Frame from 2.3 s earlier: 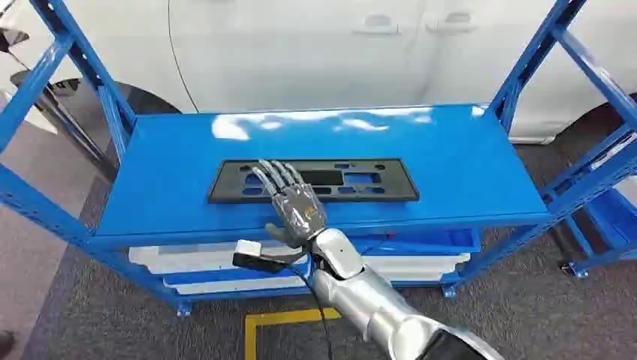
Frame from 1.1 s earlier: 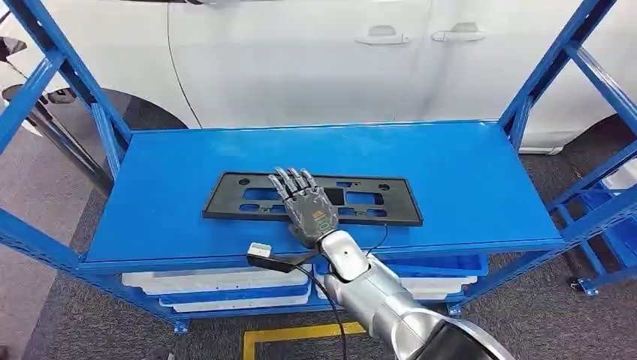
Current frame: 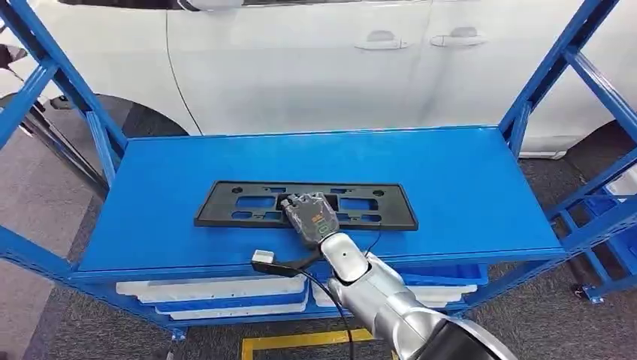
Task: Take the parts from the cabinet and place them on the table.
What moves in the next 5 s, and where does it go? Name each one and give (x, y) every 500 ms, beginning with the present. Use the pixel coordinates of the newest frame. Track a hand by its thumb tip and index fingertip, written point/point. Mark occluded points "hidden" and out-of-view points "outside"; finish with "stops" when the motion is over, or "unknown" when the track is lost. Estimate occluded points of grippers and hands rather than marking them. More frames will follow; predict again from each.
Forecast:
black license plate holder: (307, 205) (299, 189) (387, 136) (423, 135) (427, 147) (437, 152) (449, 163) (460, 173) (466, 169) (469, 161) (472, 155)
right robot hand: (297, 225)/(283, 202) (297, 207)/(283, 180) (391, 173)/(404, 157) (432, 188)/(444, 156) (438, 201)/(447, 159) (448, 202)/(458, 161) (462, 211)/(468, 167) (475, 219)/(477, 173) (479, 215)/(484, 167) (480, 208)/(489, 159) (483, 202)/(494, 154)

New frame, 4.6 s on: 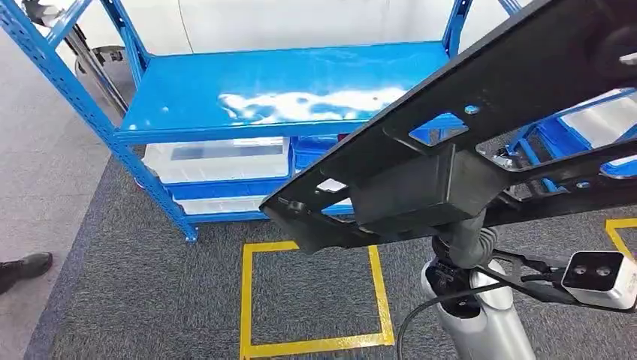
black license plate holder: (470, 159) (473, 154) (468, 159) (472, 175) (476, 190) (480, 206) (482, 228) (478, 223) (471, 200) (464, 176) (455, 160)
right robot hand: (480, 207)/(491, 157) (484, 201)/(495, 153) (485, 211)/(482, 155) (490, 227)/(491, 172) (495, 243)/(500, 188) (501, 259)/(510, 205) (502, 280)/(508, 229) (498, 275)/(503, 224) (491, 253)/(495, 200) (484, 232)/(487, 176) (475, 213)/(487, 170)

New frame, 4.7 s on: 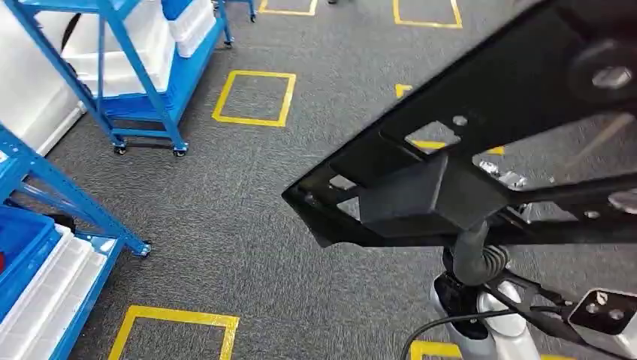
black license plate holder: (461, 167) (452, 156) (445, 147) (445, 147) (448, 147) (443, 149) (432, 160) (431, 161) (431, 158) (428, 155) (417, 156)
right robot hand: (481, 223)/(484, 166) (471, 207)/(489, 173) (464, 193)/(493, 178) (464, 190)/(496, 176) (466, 193)/(499, 179) (462, 194)/(495, 180) (453, 204)/(487, 189) (451, 204)/(486, 190) (451, 199)/(485, 185) (448, 196)/(480, 181) (438, 196)/(467, 178)

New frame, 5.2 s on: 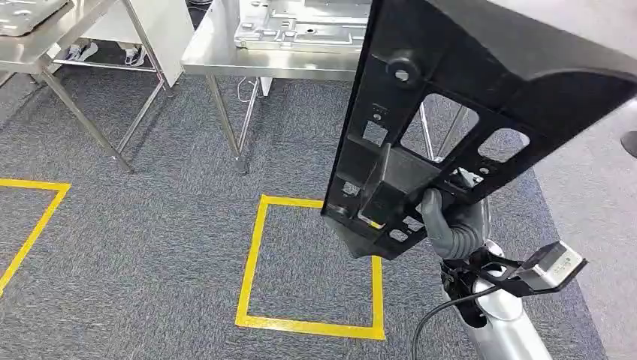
black license plate holder: (410, 152) (404, 150) (406, 152) (408, 154) (414, 145) (431, 125) (424, 132) (409, 141) (398, 147) (398, 146) (412, 147)
right robot hand: (431, 191)/(459, 172) (424, 187)/(450, 167) (425, 188)/(451, 168) (426, 190)/(451, 170) (433, 183)/(459, 162) (454, 167)/(484, 146) (447, 171)/(476, 150) (432, 175)/(458, 154) (420, 179)/(445, 158) (419, 178)/(443, 157) (434, 182)/(461, 161)

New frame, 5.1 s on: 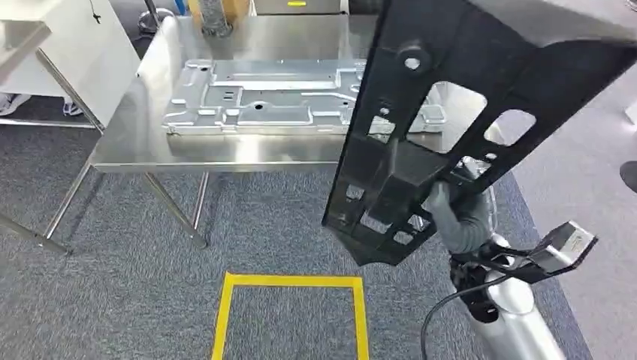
black license plate holder: (416, 147) (436, 134) (424, 136) (414, 137) (418, 139) (413, 124) (416, 103) (420, 83) (423, 62) (359, 125) (295, 188)
right robot hand: (438, 183)/(466, 162) (458, 172)/(489, 151) (446, 172)/(475, 151) (437, 174)/(464, 152) (440, 176)/(468, 154) (435, 160)/(465, 139) (436, 143)/(458, 118) (437, 125)/(451, 97) (438, 107)/(444, 76) (365, 154)/(360, 127) (293, 200)/(276, 178)

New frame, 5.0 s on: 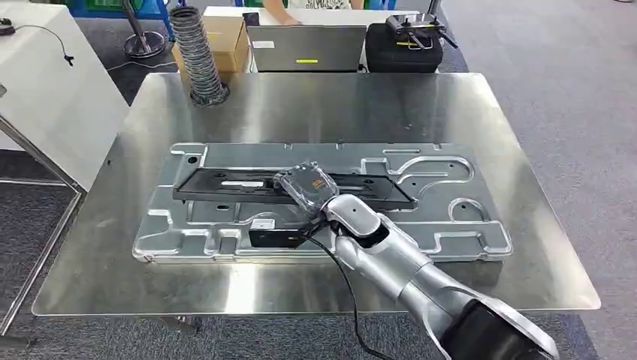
black license plate holder: (295, 188) (311, 200) (326, 197) (322, 201) (331, 199) (329, 182) (324, 158) (317, 134) (309, 110) (302, 87) (310, 63)
right robot hand: (293, 200)/(276, 178) (296, 206)/(280, 180) (290, 189)/(285, 147) (509, 219)/(564, 201) outside outside outside outside outside outside outside

